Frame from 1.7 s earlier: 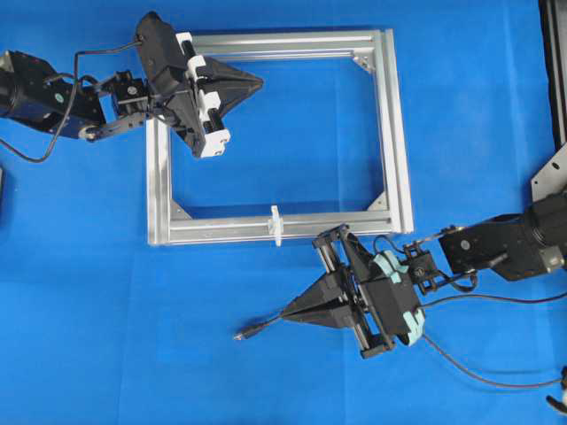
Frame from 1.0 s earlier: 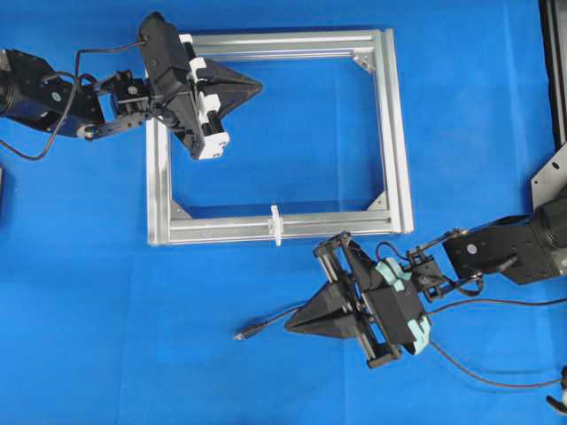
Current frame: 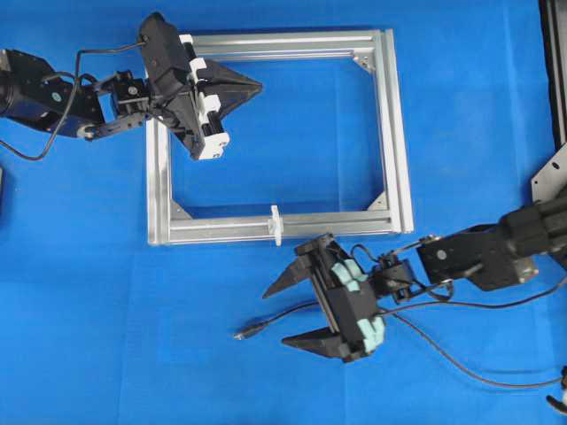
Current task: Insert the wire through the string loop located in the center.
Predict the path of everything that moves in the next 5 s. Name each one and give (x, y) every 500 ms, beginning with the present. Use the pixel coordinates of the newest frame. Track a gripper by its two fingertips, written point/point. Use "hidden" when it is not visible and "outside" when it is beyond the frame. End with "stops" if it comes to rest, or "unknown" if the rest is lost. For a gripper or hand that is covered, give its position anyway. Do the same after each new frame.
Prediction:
black wire with USB plug: (407, 328) (407, 328) (406, 323) (408, 318) (411, 316) (411, 316) (411, 316) (411, 316) (417, 311) (428, 302) (439, 294)
robot's right gripper: (285, 353)/(264, 296) (278, 341)/(261, 286) (270, 315)/(269, 311) (276, 313)/(276, 311) (284, 317)/(284, 316) (285, 318)/(284, 316) (285, 319)/(284, 317) (285, 319)/(284, 317) (285, 318)/(284, 317) (301, 313)/(301, 312) (339, 302)/(338, 301)

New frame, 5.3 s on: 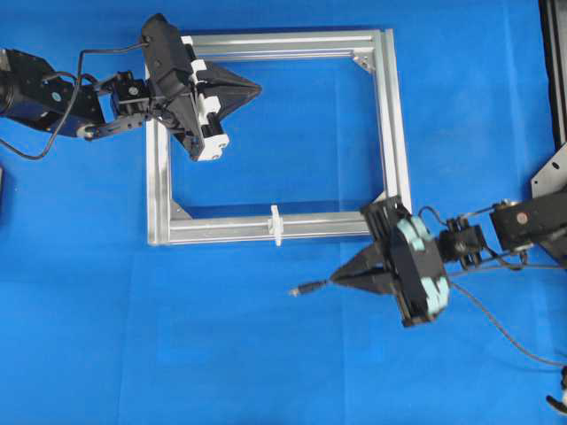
black wire with USB plug: (441, 282) (441, 243) (441, 238) (441, 238) (441, 238) (441, 238) (436, 238) (416, 249) (413, 250) stops
robot's left gripper: (253, 94)/(255, 98) (254, 96)/(256, 100) (254, 97)/(256, 100) (254, 96)/(256, 100) (254, 96)/(256, 100) (254, 96)/(256, 100) (254, 96)/(256, 100) (254, 96)/(256, 100) (255, 96)/(256, 100) (259, 126)/(259, 130) (247, 211)/(246, 216)
robot's right gripper: (336, 287)/(335, 286) (331, 227)/(331, 226) (330, 218)/(330, 217) (330, 218)/(329, 217) (330, 218)/(329, 217) (330, 218)/(329, 217) (321, 218)/(321, 217) (287, 225)/(286, 223) (280, 225)/(280, 224) stops

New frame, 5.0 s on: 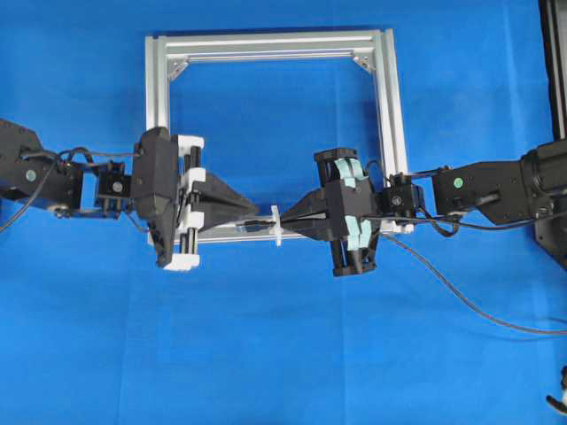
black wire with USB plug: (411, 251) (411, 251) (411, 251) (411, 251) (411, 251) (411, 251) (411, 251) (410, 251) (410, 251) (401, 255) (366, 273)
robot's left gripper: (247, 211)/(246, 215) (244, 217)/(244, 221) (251, 189)/(247, 250) (248, 196)/(245, 255) (250, 201)/(247, 259) (250, 201)/(248, 259) (252, 220)/(251, 240) (251, 227)/(251, 236) (252, 228)/(251, 236) (247, 227)/(246, 236) (184, 222)/(183, 230)
robot's right gripper: (280, 226)/(280, 224) (280, 226)/(279, 224) (280, 226)/(280, 225) (280, 226)/(280, 225) (280, 226)/(279, 225) (280, 227)/(280, 225) (280, 227)/(280, 225) (280, 229)/(280, 227) (283, 259)/(277, 197) stops

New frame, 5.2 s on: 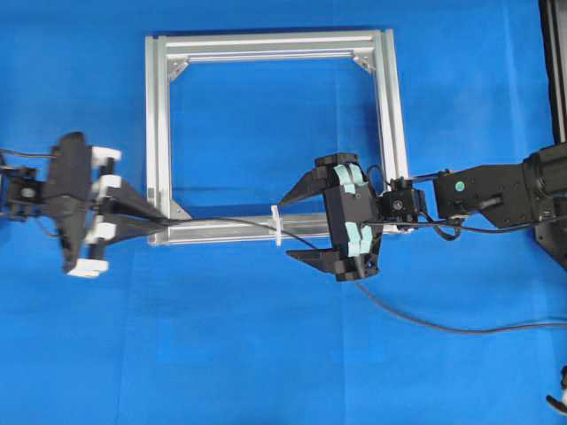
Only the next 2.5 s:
black wire with USB plug: (353, 279) (337, 279) (341, 279) (349, 280) stops
robot's left gripper: (156, 220)/(155, 229) (122, 222)/(121, 231) (123, 210)/(123, 219) (124, 187)/(119, 242) (132, 187)/(127, 243) (130, 180)/(124, 238)
robot's right gripper: (286, 262)/(279, 200) (287, 262)/(280, 200) (287, 263)/(280, 200) (288, 263)/(281, 200) (292, 260)/(286, 195) (302, 253)/(295, 184)

